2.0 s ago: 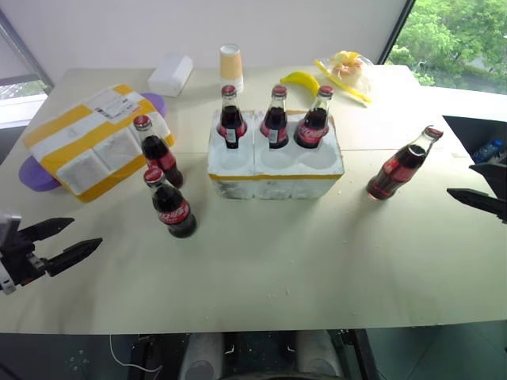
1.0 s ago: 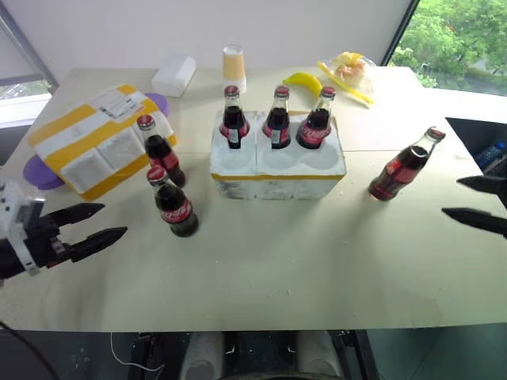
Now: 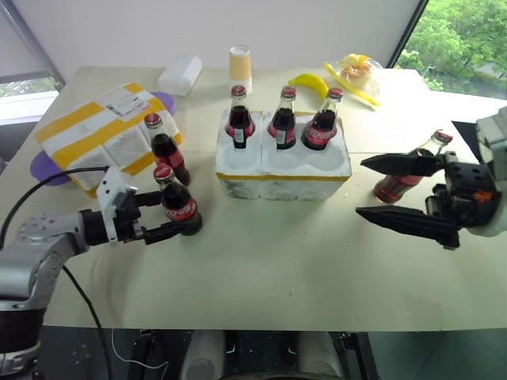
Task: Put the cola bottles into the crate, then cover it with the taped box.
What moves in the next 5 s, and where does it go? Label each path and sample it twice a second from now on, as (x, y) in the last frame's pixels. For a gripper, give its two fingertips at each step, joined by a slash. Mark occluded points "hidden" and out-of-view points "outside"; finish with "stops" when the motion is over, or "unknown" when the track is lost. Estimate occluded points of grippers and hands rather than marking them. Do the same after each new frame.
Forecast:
glass cola bottle: (179, 203) (177, 201) (194, 192) (236, 163) (278, 135) (293, 136) (290, 142) (287, 148) stops
left gripper: (177, 196)/(195, 222) (179, 195)/(195, 216) (196, 186)/(211, 207) (239, 159)/(252, 181) (282, 132)/(293, 155) (283, 140)/(294, 163) (240, 160)/(255, 186) (198, 180)/(216, 209) (154, 159)/(182, 178) (147, 151)/(177, 166) (166, 145)/(191, 158)
right gripper: (360, 163)/(355, 209) (354, 159)/(348, 205) (353, 160)/(346, 205) (359, 165)/(348, 207) (365, 171)/(350, 210) (365, 172)/(348, 209) (357, 169)/(342, 206) (350, 166)/(335, 203) (345, 157)/(332, 193) (350, 154)/(336, 191) (349, 155)/(334, 192)

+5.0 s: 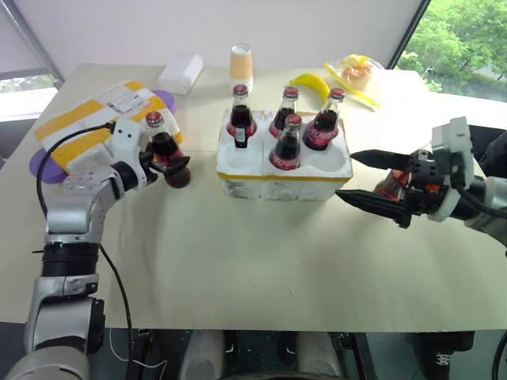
glass cola bottle: (168, 152) (166, 150) (218, 103) (243, 118) (243, 138) (240, 147) (240, 147) (240, 147) (237, 147) (234, 147) (233, 146)
glass cola bottle: (410, 169) (410, 169) (410, 169) (410, 169) (410, 169) (410, 169) (410, 169) (410, 169) (414, 145) (417, 114) (370, 100)
left gripper: (166, 145)/(191, 158) (170, 149)/(191, 159) (228, 105)/(243, 122) (250, 120)/(265, 140) (250, 140)/(263, 159) (241, 144)/(256, 172) (231, 156)/(244, 189) (221, 169)/(232, 205) (228, 169)/(239, 207) (234, 171)/(244, 209) (237, 168)/(247, 206)
right gripper: (349, 155)/(334, 192) (353, 156)/(337, 194) (353, 161)/(336, 197) (362, 165)/(342, 200) (361, 162)/(340, 197) (378, 165)/(354, 192) (406, 171)/(376, 187) (433, 178)/(398, 182) (426, 148)/(393, 151) (418, 112)/(387, 115) (362, 98)/(335, 105)

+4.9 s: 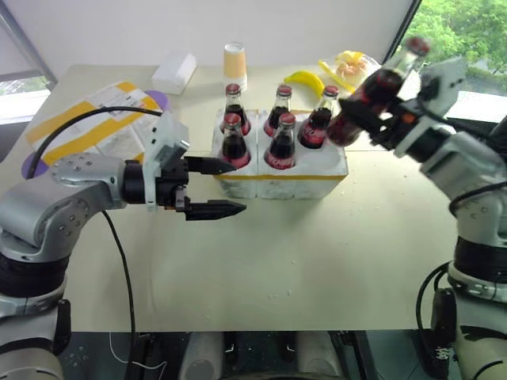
glass cola bottle: (375, 95) (341, 131) (325, 144) (323, 148) (326, 147) (324, 148) (323, 148) (329, 149) (330, 149) (330, 149) hidden
white foam box with yellow tape: (99, 139) (99, 139) (99, 139) (99, 139) (99, 139) (99, 139) (95, 129) (109, 60) (245, 16) (288, 77) (292, 118)
left gripper: (238, 169)/(247, 207) (236, 166)/(247, 204) (231, 163)/(242, 201) (123, 173)/(150, 194) (42, 184)/(59, 216) (41, 167)/(56, 193) (42, 160)/(50, 171) (39, 89)/(46, 97) (145, 24)/(150, 35) (190, 74)/(192, 84) (198, 99)/(199, 122)
right gripper: (367, 93)/(339, 100) (333, 130)/(310, 140) (339, 138)/(315, 158) (367, 121)/(355, 162) (349, 115)/(341, 157) (352, 115)/(344, 159) (359, 122)/(353, 168) (378, 132)/(370, 174) (395, 141)/(382, 179) (402, 140)/(385, 177) (400, 139)/(382, 174)

